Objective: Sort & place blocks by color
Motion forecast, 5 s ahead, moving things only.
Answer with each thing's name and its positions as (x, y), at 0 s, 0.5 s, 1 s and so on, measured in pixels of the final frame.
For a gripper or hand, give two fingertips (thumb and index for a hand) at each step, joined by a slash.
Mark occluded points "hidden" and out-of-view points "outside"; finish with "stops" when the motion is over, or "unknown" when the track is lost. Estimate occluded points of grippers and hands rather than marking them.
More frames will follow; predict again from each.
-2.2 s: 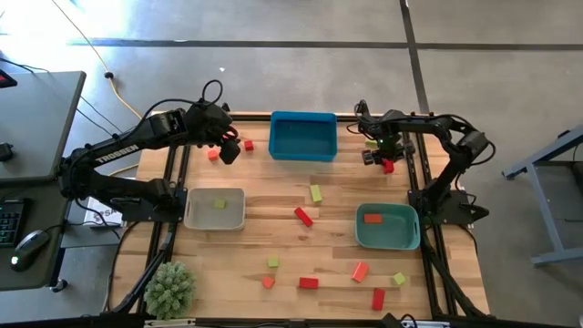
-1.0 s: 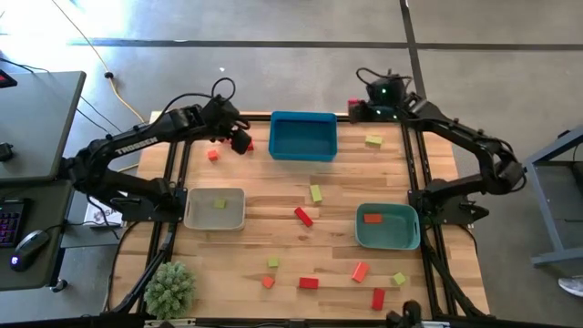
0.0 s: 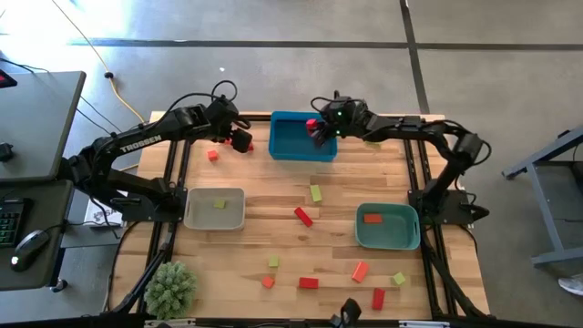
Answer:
hand on the left: outside outside outside outside (164, 310)/(173, 315) (173, 305)/(183, 314) (181, 301)/(192, 311) (184, 301)/(195, 311) (185, 304)/(196, 313) (183, 312)/(192, 320) outside
robot's left gripper: (231, 130)/(242, 136) (220, 123)/(231, 128) (220, 127)/(231, 133) (221, 121)/(229, 129) (224, 126)/(229, 137) (228, 131)/(230, 143) (228, 133)/(229, 144) (229, 135)/(229, 145) (229, 137)/(229, 142) (233, 137)/(234, 142) (238, 131)/(240, 136)
robot's right gripper: (310, 129)/(313, 126) (310, 132)/(317, 127) (310, 127)/(317, 121) (308, 124)/(316, 117) (308, 123)/(316, 117) (308, 123)/(316, 117) (308, 124)/(315, 118) (308, 124)/(315, 118) (308, 124)/(315, 118) (307, 126)/(314, 119) (298, 136)/(301, 129)

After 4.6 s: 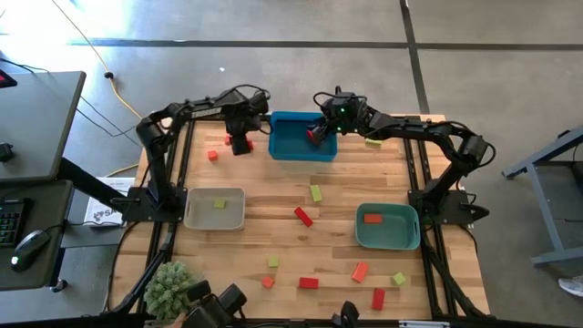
orange rectangular block: (232, 140) (236, 136) (251, 137) (263, 144) (275, 152) (283, 153) (286, 152) (291, 149) (291, 148) (299, 157) (317, 175)
robot's left gripper: (234, 136)/(235, 141) (239, 131)/(241, 136) (250, 137)/(252, 142) (266, 140)/(266, 145) (276, 148)/(275, 154) (284, 148)/(283, 154) (286, 147)/(286, 152) (291, 147)/(290, 152) (292, 145)/(291, 151) (291, 142)/(290, 153) (289, 138)/(289, 149)
robot's right gripper: (306, 128)/(312, 121) (295, 137)/(298, 130) (286, 145)/(286, 136) (289, 151)/(288, 141) (288, 160)/(292, 149) (290, 160)/(295, 149) (290, 162)/(294, 151) (289, 159)/(293, 148) (290, 156)/(291, 151) (293, 160)/(295, 155) (317, 184)/(320, 181)

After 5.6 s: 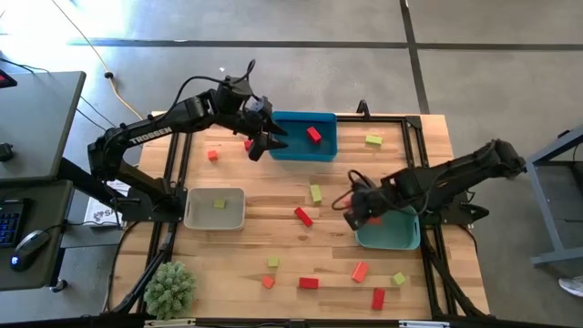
orange rectangular block: (351, 205) hidden hidden (382, 239) hidden (379, 235) stops
robot's right gripper: (354, 216)/(359, 213) (381, 232)/(386, 229) (387, 238)/(393, 236) (386, 241)/(398, 237) (379, 256)/(391, 252) (391, 273)/(403, 268) (396, 278)/(408, 272) (393, 281)/(405, 274) (395, 281)/(403, 276) (389, 283)/(394, 281) (358, 268)/(363, 266)

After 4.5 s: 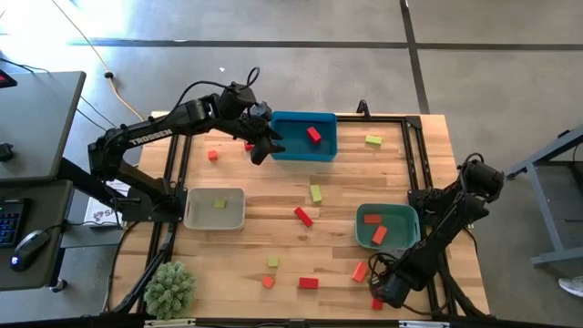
green cube: hidden hidden hidden (304, 166) (302, 150) (296, 127) (292, 121) (289, 118) (287, 118) (284, 125) (279, 137)
robot's left gripper: (282, 139)/(285, 149) (282, 139)/(285, 149) (282, 139)/(285, 149) (281, 138)/(284, 146) (280, 130)/(281, 132) (285, 122)/(282, 121) (287, 123)/(284, 123) (289, 117)/(284, 117) (295, 118)/(291, 119) (294, 120)/(291, 120) (285, 136)/(285, 138)
robot's right gripper: (388, 283)/(393, 281) (356, 266)/(361, 263) (329, 227)/(334, 224) (313, 180)/(316, 175) (303, 153)/(304, 147) (300, 132)/(300, 124) (295, 125)/(295, 117) (293, 123)/(293, 115) (289, 124)/(289, 116) (289, 124)/(290, 113) (295, 126)/(298, 111)

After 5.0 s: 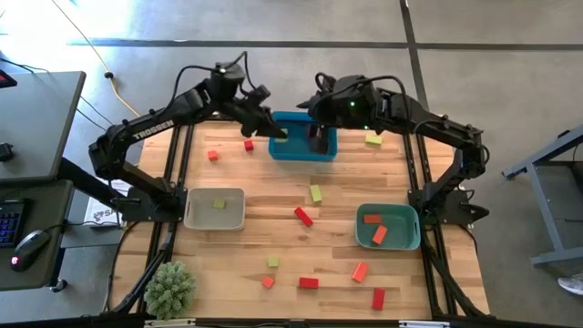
green cube: (281, 135) (261, 165) hidden hidden hidden hidden hidden hidden hidden hidden hidden
robot's left gripper: (287, 134)/(286, 136) (263, 166)/(265, 171) (246, 189)/(247, 195) (233, 196)/(235, 202) (227, 199)/(229, 206) (227, 193)/(229, 203) stops
robot's right gripper: (294, 125)/(297, 110) (301, 137)/(305, 124) (301, 154)/(307, 145) (298, 177)/(303, 168) (299, 202)/(304, 193) (297, 211)/(303, 202) (298, 213)/(305, 205) (299, 216)/(306, 208) (299, 217)/(306, 210) (302, 219)/(306, 214) (302, 218)/(304, 215)

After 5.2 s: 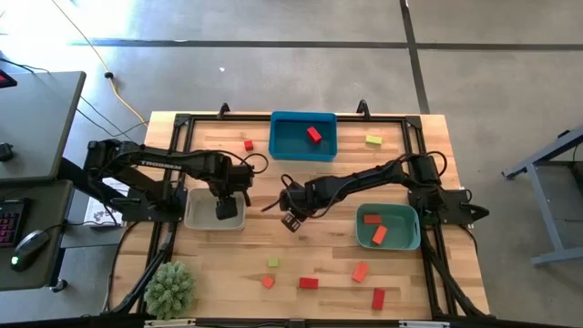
red rectangular block: hidden (280, 170) (288, 155) (296, 140) (301, 137) (300, 146) stops
robot's left gripper: (228, 192)/(230, 204) (229, 185)/(231, 196) (230, 159)/(236, 169) (220, 145)/(229, 151) (217, 145)/(227, 150) (217, 145)/(227, 151) (217, 145)/(227, 151) (217, 145)/(227, 150) (216, 151)/(227, 155) (208, 149)/(220, 154) (207, 152)/(219, 156)
robot's right gripper: (296, 213)/(299, 210) (283, 174)/(285, 171) (291, 129)/(293, 126) (302, 132)/(304, 129) (301, 135)/(304, 131) (300, 137)/(301, 135) (295, 135)/(295, 129) (299, 128)/(300, 122) (295, 125)/(298, 119) (290, 131)/(292, 125) (288, 134)/(290, 128)

